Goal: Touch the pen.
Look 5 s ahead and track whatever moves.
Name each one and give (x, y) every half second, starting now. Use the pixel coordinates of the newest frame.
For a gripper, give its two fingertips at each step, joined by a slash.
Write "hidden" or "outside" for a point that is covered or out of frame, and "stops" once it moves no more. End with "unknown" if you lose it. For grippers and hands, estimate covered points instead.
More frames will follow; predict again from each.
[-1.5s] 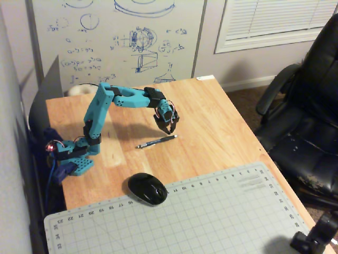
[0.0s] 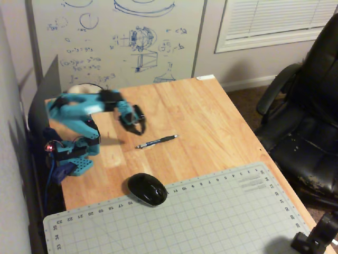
robot gripper: (140, 135)/(143, 134) (148, 137)/(151, 136) (156, 138)/(158, 137) (158, 140)/(161, 139) (157, 142)/(160, 141) stops

